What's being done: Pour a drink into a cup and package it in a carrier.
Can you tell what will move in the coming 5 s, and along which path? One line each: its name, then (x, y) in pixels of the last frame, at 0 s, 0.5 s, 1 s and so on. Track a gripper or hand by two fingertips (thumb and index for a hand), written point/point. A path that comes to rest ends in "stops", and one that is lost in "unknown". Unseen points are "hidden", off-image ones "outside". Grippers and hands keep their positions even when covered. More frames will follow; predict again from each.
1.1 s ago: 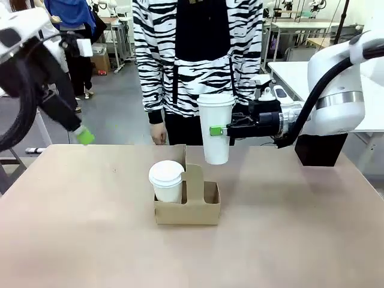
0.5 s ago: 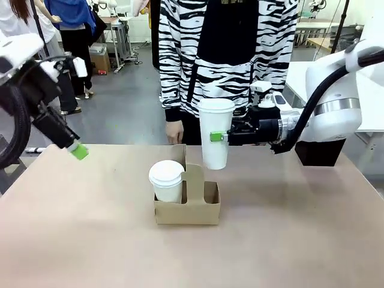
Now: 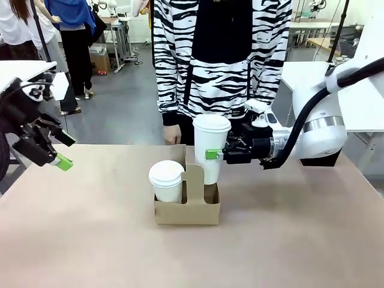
white lidded paper cup: (210, 149) (207, 162) (207, 174) (206, 184) (208, 188) (209, 188) (209, 188) (209, 188) (209, 188) (209, 188) (211, 182)
white lidded paper cup: (168, 189) (168, 189) (168, 189) (170, 189) (171, 189) (171, 189) (171, 189) (171, 189) (171, 189) (171, 189) (173, 182)
hand on the left: (178, 143)/(173, 145) (173, 143)/(169, 146) (174, 144)/(170, 147) (173, 144)/(169, 147) (174, 144)/(170, 147) (173, 144)/(168, 147) (173, 144)/(168, 147) (172, 144)/(168, 147) (182, 140)/(179, 145) (188, 129)/(180, 140) (197, 149)/(192, 158)
hand on the right: (251, 140)/(253, 145) (248, 142)/(250, 146) (247, 143)/(250, 146) (246, 142)/(249, 146) (246, 142)/(249, 146) (246, 143)/(249, 145) (246, 143)/(249, 146) (246, 143)/(249, 146) (246, 143)/(248, 146) (245, 142)/(243, 145) (232, 121)/(231, 125)
robot's right gripper: (199, 144)/(206, 154) (195, 157)/(203, 168) (196, 171)/(206, 183) (196, 181)/(209, 195) (204, 171)/(218, 189) (239, 156)/(248, 172) (302, 143)/(294, 155) (305, 145)/(294, 155) stops

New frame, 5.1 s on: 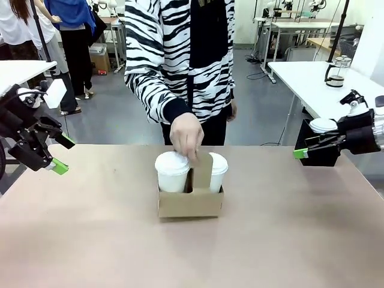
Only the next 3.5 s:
white lidded paper cup: (211, 181) (246, 115) (281, 86) (313, 75) (333, 77) (340, 76) stops
white lidded paper cup: (173, 181) (227, 118) (282, 89) (330, 77) (351, 77) hidden hidden hidden
brown cardboard cup carrier: (191, 190) (236, 123) (280, 93) (320, 80) (342, 80) (346, 79) stops
hand on the left: (199, 152)/(194, 161) (251, 87)/(245, 93) (295, 61)/(290, 66) (335, 51)/(330, 56) (358, 49)/(354, 55) (362, 50)/(362, 53) (362, 52)/(368, 49) outside
hand on the right: (229, 117)/(228, 121) outside outside outside outside outside outside (262, 115)/(267, 118)

